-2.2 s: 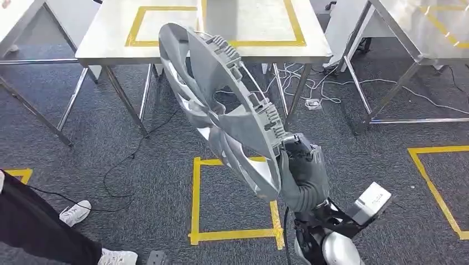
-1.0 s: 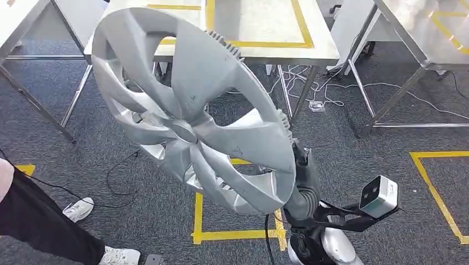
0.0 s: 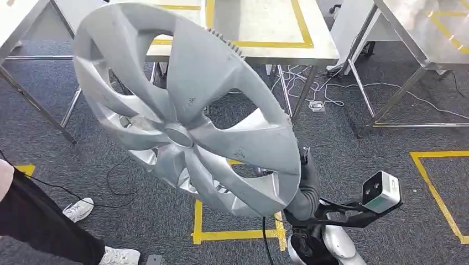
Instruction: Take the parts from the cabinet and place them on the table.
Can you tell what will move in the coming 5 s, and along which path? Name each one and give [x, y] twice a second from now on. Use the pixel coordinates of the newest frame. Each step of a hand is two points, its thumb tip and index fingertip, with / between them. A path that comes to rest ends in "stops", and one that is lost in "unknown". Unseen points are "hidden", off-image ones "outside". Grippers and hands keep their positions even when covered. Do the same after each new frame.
silver plastic hubcap: [188, 110] [173, 104] [172, 105] [172, 109] [171, 113] [167, 114] [160, 112] [160, 110] [155, 110] [169, 116] [184, 121]
right robot hand: [265, 164]/[271, 150] [264, 171]/[270, 156] [264, 172]/[270, 157] [262, 173]/[268, 157] [260, 174]/[266, 158] [255, 172]/[260, 156] [247, 169]/[253, 154] [253, 172]/[259, 157] [246, 170]/[251, 155] [251, 173]/[252, 160] [256, 176]/[254, 166]

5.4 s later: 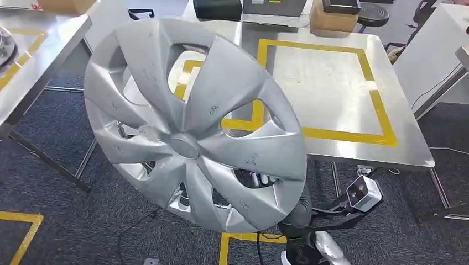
silver plastic hubcap: [196, 125] [204, 111] [213, 97] [224, 116] [223, 121] [218, 113] [212, 105] [208, 99] [209, 99] [212, 102] [205, 100]
right robot hand: [259, 179]/[255, 170] [267, 168]/[263, 159] [274, 158]/[271, 148] [283, 182]/[280, 170] [280, 185]/[277, 174] [278, 180]/[275, 170] [277, 175]/[274, 165] [275, 172]/[273, 161] [275, 173]/[272, 162] [279, 173]/[275, 163] [274, 171]/[271, 161]

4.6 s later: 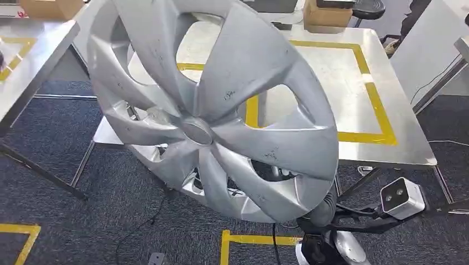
silver plastic hubcap: [213, 103] [203, 100] [208, 100] [225, 92] [313, 62] [362, 37] [356, 36] [346, 78] [349, 84] [338, 88] [312, 105]
right robot hand: [280, 173]/[276, 163] [273, 170]/[270, 160] [276, 172]/[273, 162] [287, 159]/[282, 150] [357, 105]/[364, 92] [392, 56]/[409, 37] [375, 38]/[392, 17] [354, 68]/[357, 51] [356, 75]/[359, 61] [339, 77]/[341, 60] [313, 77]/[316, 44]

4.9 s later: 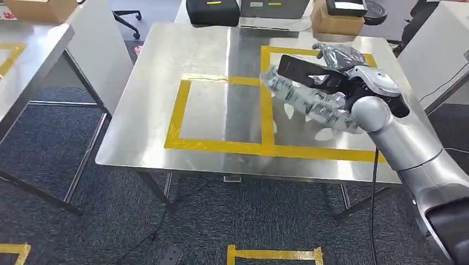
silver plastic hubcap: [314, 101] [305, 123] [314, 130] [314, 131] [312, 131] [310, 130] [309, 130] [307, 129] [308, 128] [303, 123] [314, 120]
right robot hand: [314, 77]/[315, 46] [311, 79]/[317, 37] [355, 80]/[384, 26] outside outside outside outside outside outside outside outside

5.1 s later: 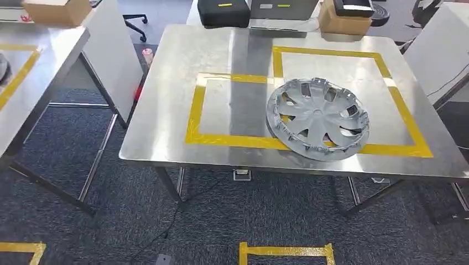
silver plastic hubcap: [317, 119] [308, 111] [312, 106] [311, 98] [310, 92] [302, 84] [301, 78] [301, 73] [297, 66] [287, 58] [299, 56]
human hand on the left: outside outside outside outside outside outside outside outside [9, 222]/[8, 212] [9, 213]/[7, 203] [29, 190]/[26, 180]

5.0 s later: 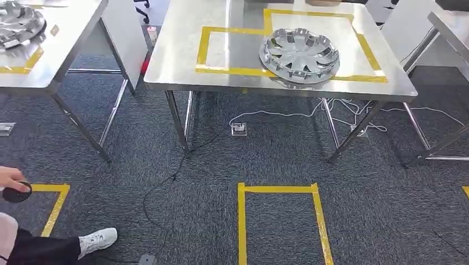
silver plastic hubcap: [299, 56] [282, 48] [293, 48] [288, 42] [283, 35] [270, 28] [280, 26] [276, 22] [281, 25] [228, 22] [184, 22]
human hand on the left: [29, 190]/[26, 180] [20, 189]/[16, 181] [30, 174]/[27, 165] [32, 164]/[29, 155] [33, 153]/[30, 145] [34, 145]/[30, 138] [48, 127]/[42, 120] [41, 131]/[37, 124] [47, 129]/[42, 122] outside outside

